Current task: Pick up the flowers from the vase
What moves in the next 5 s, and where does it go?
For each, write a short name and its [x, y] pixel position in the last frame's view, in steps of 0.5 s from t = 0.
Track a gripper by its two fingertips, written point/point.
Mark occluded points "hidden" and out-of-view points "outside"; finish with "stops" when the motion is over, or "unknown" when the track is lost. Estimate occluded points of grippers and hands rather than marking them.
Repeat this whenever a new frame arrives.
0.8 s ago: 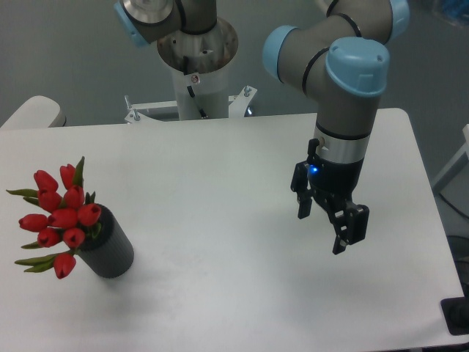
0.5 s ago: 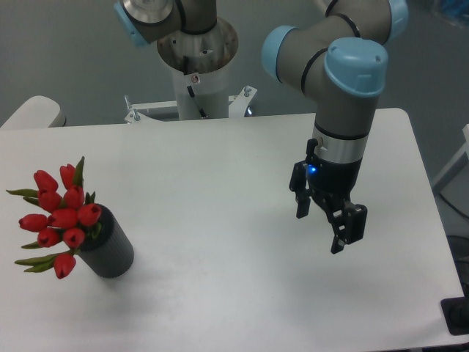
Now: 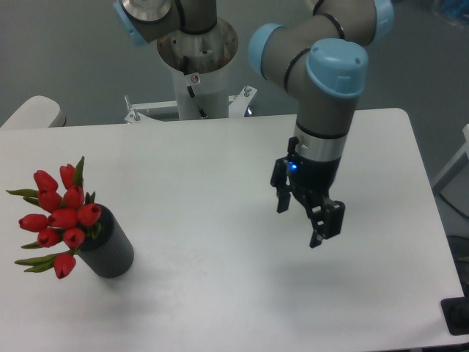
red tulip bouquet: [62, 221] [62, 221] [62, 221] [62, 221] [62, 221] [61, 220] [57, 218] [52, 217] [49, 216] [44, 210] [63, 200]
gripper: [312, 244]/[282, 212] [268, 232]/[234, 203] [216, 235]/[178, 207] [162, 235]/[129, 200] [122, 233]/[95, 195] [103, 232]/[81, 193] [89, 234]/[68, 194] [77, 230]/[66, 207] [75, 229]/[66, 211] [69, 227]/[57, 208] [55, 209]/[40, 189]

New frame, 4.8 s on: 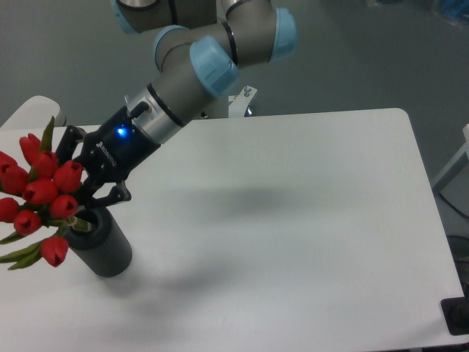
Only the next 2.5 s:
red tulip bouquet: [38, 198] [112, 204] [186, 211] [256, 224] [270, 225] [284, 227]
gripper: [61, 213]/[47, 194] [66, 201]/[49, 181] [175, 217]/[156, 198] [255, 252]/[236, 237] [278, 254]/[259, 240] [282, 252]/[264, 238]

